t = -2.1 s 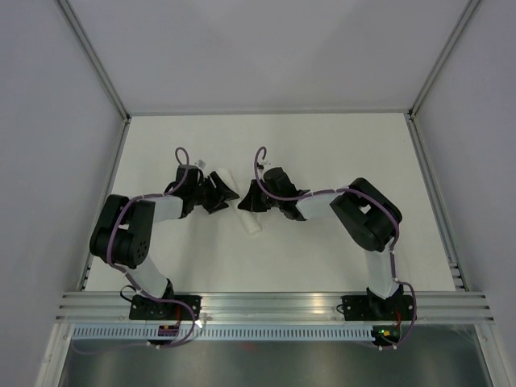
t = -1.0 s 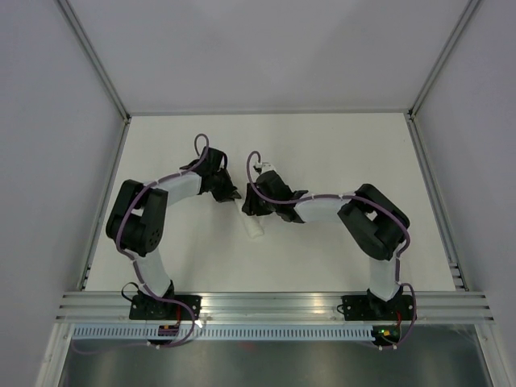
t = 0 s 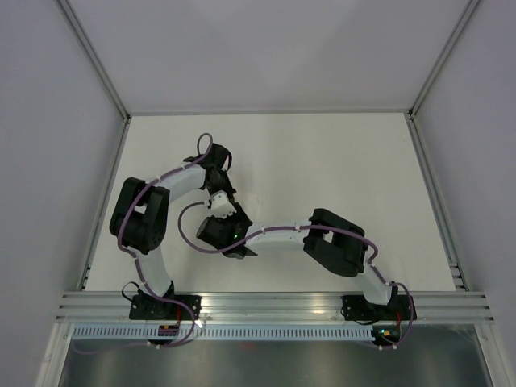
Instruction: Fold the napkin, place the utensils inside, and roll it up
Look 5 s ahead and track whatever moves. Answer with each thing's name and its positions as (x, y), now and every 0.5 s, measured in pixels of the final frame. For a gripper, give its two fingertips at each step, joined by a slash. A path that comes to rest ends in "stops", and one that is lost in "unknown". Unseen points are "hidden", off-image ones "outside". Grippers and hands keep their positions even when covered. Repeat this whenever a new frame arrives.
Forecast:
robot's left gripper: (233, 205)/(233, 205) (233, 206)/(233, 206) (233, 207)/(233, 207) (233, 207)/(233, 207) (227, 209)/(237, 204) (223, 186)/(235, 178) (224, 200)/(235, 193) (222, 206)/(233, 199) (229, 199)/(232, 196) stops
robot's right gripper: (235, 222)/(246, 216) (228, 222)/(238, 216) (234, 219)/(239, 216) (237, 218)/(238, 217) (241, 218)/(241, 218) (239, 208)/(239, 208) (238, 208)/(238, 208) (243, 209)/(243, 209) (245, 212)/(245, 212) (251, 207)/(262, 209) (229, 214)/(242, 208)

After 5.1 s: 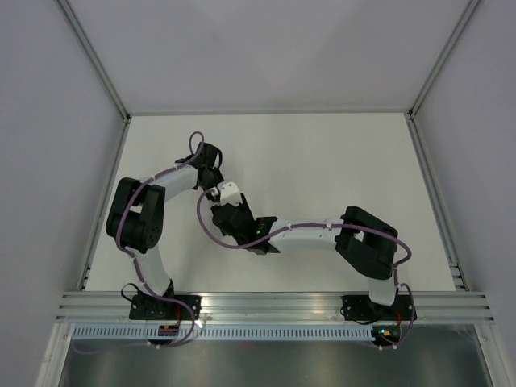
white rolled napkin: hidden (235, 207) (235, 207) (236, 207) (240, 205) (246, 199) (247, 198) (249, 200) (249, 197) stops
robot's left gripper: (227, 201)/(230, 199) (226, 203)/(229, 201) (226, 203)/(229, 201) (226, 204)/(229, 203) (222, 193)/(237, 185) (228, 183)/(239, 175) (236, 194)/(246, 187) (244, 193)/(249, 190) (244, 187)/(248, 186) stops
robot's right gripper: (224, 217)/(238, 210) (228, 221)/(239, 214) (226, 221)/(236, 214) (231, 217)/(235, 214) (242, 214)/(246, 212) (244, 199)/(247, 200) (247, 204)/(249, 205) (250, 206)/(252, 208) (257, 197)/(267, 202) (257, 206)/(272, 205) (239, 199)/(255, 196)

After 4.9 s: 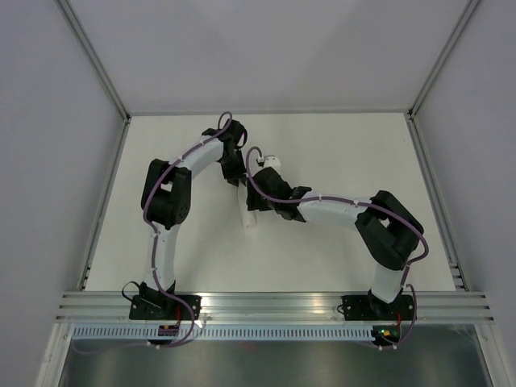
white rolled napkin: (245, 195) (246, 194) (247, 193) (252, 188) stops
robot's left gripper: (241, 186)/(245, 185) (243, 186)/(247, 185) (243, 186)/(247, 185) (247, 180)/(256, 177) (246, 166)/(252, 161) (258, 179)/(262, 173) (261, 180)/(264, 176) (261, 180)/(265, 175) (259, 159)/(263, 153) (218, 167)/(235, 157) (207, 194)/(226, 188)
robot's right gripper: (248, 201)/(263, 199) (241, 205)/(256, 202) (246, 206)/(250, 206) (252, 202)/(255, 202) (251, 200)/(253, 201) (254, 200)/(256, 202) (252, 197)/(259, 202) (262, 203)/(274, 207) (269, 203)/(283, 207) (286, 184)/(306, 187) (315, 178)/(338, 181)

